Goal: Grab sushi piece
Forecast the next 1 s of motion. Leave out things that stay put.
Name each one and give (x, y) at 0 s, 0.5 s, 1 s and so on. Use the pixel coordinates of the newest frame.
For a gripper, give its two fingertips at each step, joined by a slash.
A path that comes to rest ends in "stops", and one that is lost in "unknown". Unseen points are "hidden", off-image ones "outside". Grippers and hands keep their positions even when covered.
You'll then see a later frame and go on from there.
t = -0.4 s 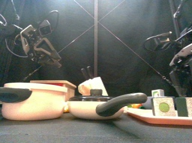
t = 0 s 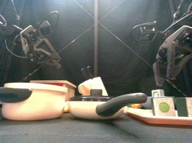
right gripper: (160, 86)/(171, 79) (155, 96)/(170, 91) (156, 106)/(171, 105)

